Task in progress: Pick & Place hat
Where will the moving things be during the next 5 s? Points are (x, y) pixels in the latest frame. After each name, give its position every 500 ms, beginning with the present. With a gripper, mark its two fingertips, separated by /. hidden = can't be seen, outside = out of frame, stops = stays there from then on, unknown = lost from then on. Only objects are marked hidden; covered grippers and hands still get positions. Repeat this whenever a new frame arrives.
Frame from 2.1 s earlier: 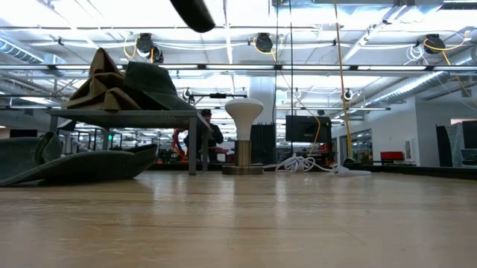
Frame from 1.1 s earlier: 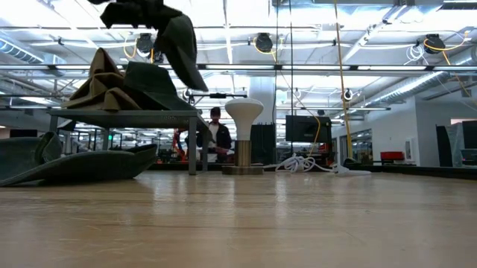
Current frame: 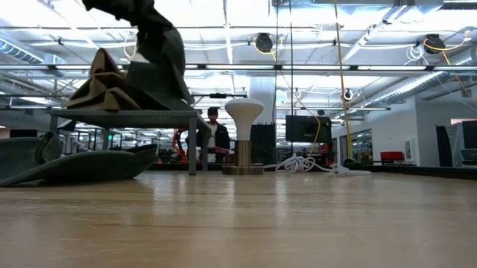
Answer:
dark green cap: (171, 65) (179, 65) (179, 81) (171, 84) (165, 86) (165, 86) (165, 86) (166, 86) (166, 87) (169, 88) (171, 89)
robot's left gripper: (170, 27)/(170, 26) (188, 30)/(188, 29) (174, 48)/(174, 47) (153, 56)/(154, 55) (141, 69)/(142, 67) (141, 69)/(143, 67) (131, 71)/(139, 65) (152, 32)/(158, 25) (162, 73)/(169, 68) (166, 94)/(173, 91) (163, 64)/(170, 60)

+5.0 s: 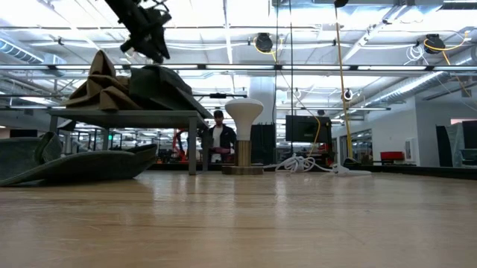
dark green cap: (71, 161) (71, 161) (71, 161) (71, 161) (71, 161) (71, 161) (71, 161) (71, 161) (71, 161) (82, 149) (117, 102)
robot's left gripper: (163, 64)/(170, 60) (153, 43)/(160, 37) (140, 34)/(147, 23) (133, 13)/outside (90, 22)/(108, 13) (56, 38)/(73, 34) (73, 80)/(91, 84) (76, 126)/(92, 136) (71, 153)/(84, 168) (59, 167)/(59, 168) (90, 72)/(91, 72)

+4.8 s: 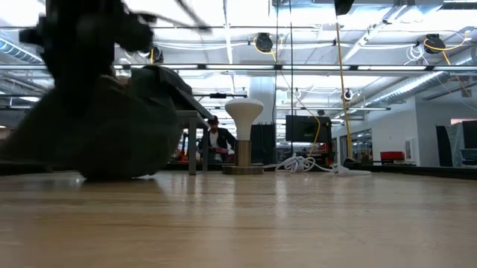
dark green cap: (97, 131) (148, 58) (204, 4) hidden hidden hidden hidden hidden hidden hidden hidden
robot's left gripper: (70, 119)/(71, 119) (124, 8)/(125, 8) outside outside outside outside outside outside outside outside outside

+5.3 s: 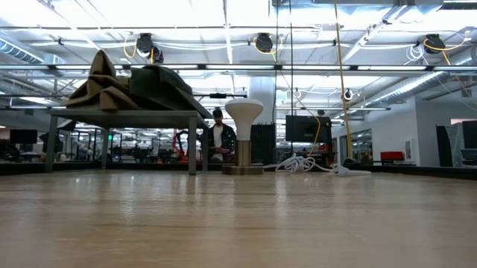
dark green cap: hidden hidden hidden hidden hidden (217, 13) (191, 34) (182, 61) (184, 79) (182, 87) (177, 88)
robot's left gripper: outside outside outside outside outside outside outside (192, 23)/(192, 23) (181, 42)/(181, 41) (161, 63)/(161, 63) (145, 71)/(145, 71)

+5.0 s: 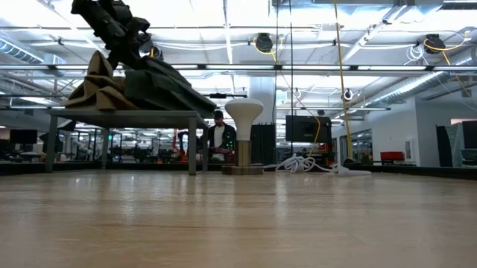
robot's left gripper: (145, 72)/(145, 72) (145, 71)/(149, 67) (139, 60)/(144, 53) (127, 17)/(131, 8) outside outside outside (47, 1)/outside (55, 33)/(62, 31) (75, 64)/(83, 62) (91, 86)/(98, 84)
robot's right gripper: outside outside outside outside outside (337, 13)/(336, 20) (341, 41)/(341, 46) (338, 50)/(338, 56) (336, 54)/(337, 59) stops

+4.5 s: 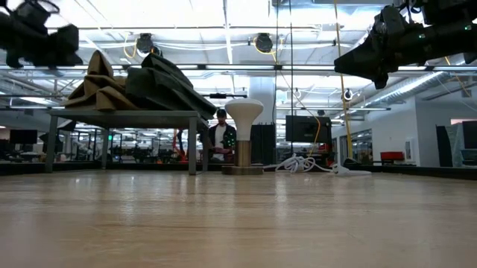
brown caps: (99, 87) (106, 89) (113, 92) stops
robot's left gripper: (75, 64)/(83, 62) (91, 86)/(98, 84) (102, 93)/(108, 89) (91, 94)/(98, 91) (96, 75)/(102, 72) (102, 22)/(104, 15) (108, 15)/(108, 7) (120, 37)/(119, 31) (126, 54)/(125, 49) (128, 78)/(125, 72) (129, 93)/(126, 87)
robot's right gripper: (336, 54)/(337, 59) (337, 56)/(337, 61) (337, 57)/(337, 62) (337, 58)/(337, 63) (338, 62)/(338, 67) (338, 61)/(338, 66) (338, 60)/(338, 66) (338, 61)/(338, 66) (338, 61)/(338, 66) (340, 71)/(341, 75) (350, 99)/(351, 102)

